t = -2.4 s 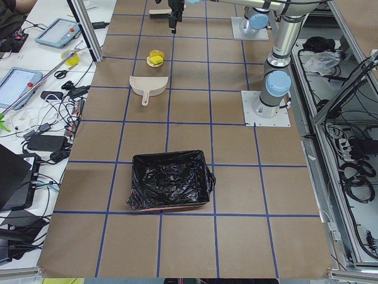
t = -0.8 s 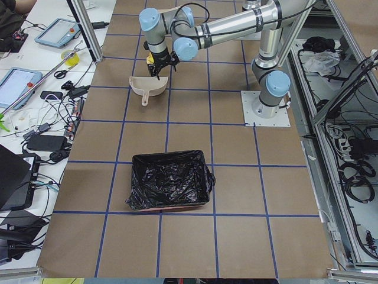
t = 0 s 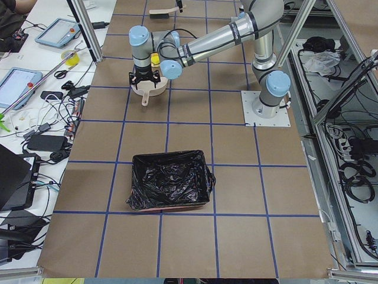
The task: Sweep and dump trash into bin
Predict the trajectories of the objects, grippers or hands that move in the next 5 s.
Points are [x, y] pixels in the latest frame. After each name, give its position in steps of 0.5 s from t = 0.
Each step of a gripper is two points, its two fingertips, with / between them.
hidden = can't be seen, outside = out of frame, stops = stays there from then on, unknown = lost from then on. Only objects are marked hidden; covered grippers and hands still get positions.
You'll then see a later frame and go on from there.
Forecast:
beige hand brush with black bristles: [164, 12] [164, 12] [164, 14] [165, 21] [165, 29] [166, 36] [169, 41] [170, 45] hidden hidden hidden
yellow sponge piece: [157, 60] hidden hidden hidden hidden hidden hidden hidden hidden hidden [154, 76]
robot's left gripper: [138, 89]/[154, 87] [133, 90]/[150, 88] [135, 93]/[151, 92] [135, 97]/[151, 97] [136, 98]/[151, 97] [139, 99]/[153, 98] [142, 100]/[151, 100] stops
robot's right gripper: [181, 12]/[178, 7] [181, 11]/[180, 9] [178, 8]/[178, 6] [177, 13]/[177, 11] [180, 26]/[181, 24] [185, 40]/[186, 37] [187, 48]/[189, 45] [185, 50]/[187, 47] [184, 55]/[185, 52] [181, 64]/[181, 61] [180, 69]/[181, 66]

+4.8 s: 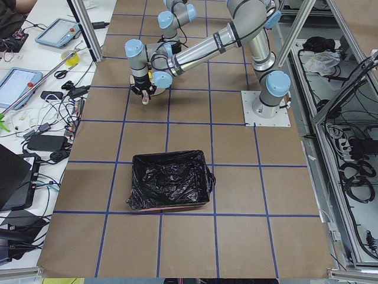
beige dustpan: [148, 86] [148, 85] [148, 85] [148, 85] [151, 87] [155, 89] [158, 91] [173, 115] [187, 144] [183, 171] [182, 177]
yellow sponge piece: [154, 76] hidden hidden hidden hidden hidden [157, 89] [168, 114] [179, 142] [175, 168] [173, 174]
orange potato-shaped lump: hidden hidden hidden hidden hidden hidden [160, 85] [175, 107] [189, 134] [187, 161] [185, 167]
pale curved croissant: hidden hidden hidden [153, 76] hidden hidden hidden hidden hidden [174, 162] [172, 166]
robot's left gripper: [144, 99]/[150, 99] [144, 99]/[150, 99] [144, 98]/[150, 98] [144, 98]/[150, 98] [144, 97]/[149, 97] [144, 98]/[150, 97] [148, 107]/[155, 107] [160, 133]/[167, 134] [165, 166]/[174, 168] [158, 192]/[166, 195] [152, 199]/[160, 203]
robot's right gripper: [180, 67]/[181, 64] [180, 73]/[180, 70] [178, 74]/[178, 71] [178, 61]/[179, 58] [181, 37]/[181, 34] [182, 12]/[182, 9] stops

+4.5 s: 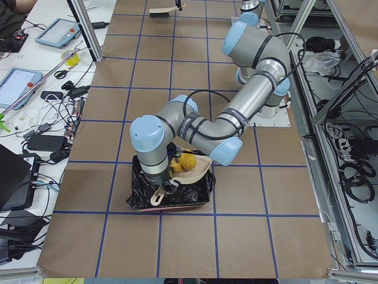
beige dustpan: [183, 171] [182, 177] [180, 183] [180, 185] [181, 182] [183, 181] [184, 179] [184, 180] [183, 180] [184, 177] [184, 173]
yellow sponge piece: [175, 167] [174, 174] [172, 180] [172, 182] [175, 178] [177, 175] [180, 172] [178, 171] [176, 170] hidden hidden
orange potato-shaped lump: [187, 161] [185, 167] [183, 172] [184, 174] [185, 171] [186, 169] [187, 167] [186, 168] [184, 169] hidden hidden
pale curved croissant: [174, 162] [172, 166] [170, 170] [171, 171] [172, 169] hidden hidden hidden [168, 162] stops
robot's left gripper: [159, 191]/[167, 194] [153, 199]/[161, 202] [151, 204]/[159, 207] [155, 202]/[163, 204] [159, 197]/[167, 199] [165, 191]/[173, 193] [165, 189]/[174, 191] [163, 190]/[172, 192] [167, 186]/[176, 189] [169, 180]/[178, 182] [175, 170]/[184, 173]
robot's right gripper: [180, 11]/[180, 9] [180, 11]/[180, 7] [179, 7]/[179, 0] outside outside outside outside stops

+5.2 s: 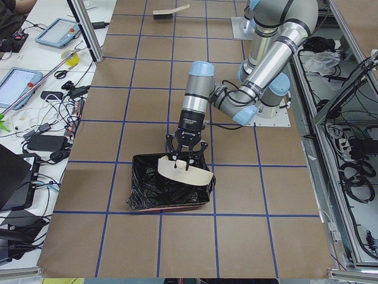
beige dustpan: [184, 172] [184, 169] [185, 166] [187, 163] [189, 161] [191, 161] [182, 140] [173, 120] [164, 101] [155, 82] [151, 81]
robot's left gripper: [176, 169]/[185, 171] [176, 165]/[186, 167] [180, 158]/[189, 161] [183, 154]/[192, 157] [185, 151]/[195, 154] [184, 155]/[194, 157] [171, 149]/[179, 152] [160, 124]/[167, 127] [151, 98]/[158, 100] [147, 98]/[153, 98] [143, 96]/[148, 96]

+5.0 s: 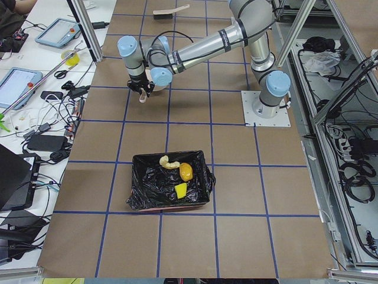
beige dustpan: [151, 80] [149, 83] [148, 86] [147, 88] stops
robot's left gripper: [143, 96]/[148, 96] [140, 100]/[146, 100] [139, 101]/[144, 102] [137, 102]/[143, 102] [138, 102]/[144, 103] [140, 92]/[149, 92] [151, 67]/[161, 64] [165, 47]/[174, 40] [177, 39]/[183, 28] [183, 38]/[188, 26] [180, 41]/[185, 30]

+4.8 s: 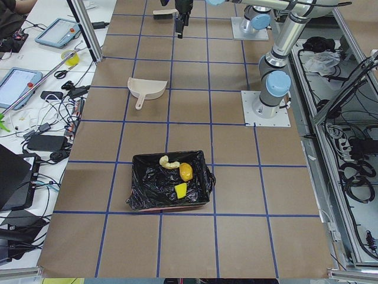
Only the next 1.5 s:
robot's left gripper: [180, 39]/[185, 27] [177, 42]/[183, 30] [178, 48]/[182, 36] [174, 51]/[178, 39]

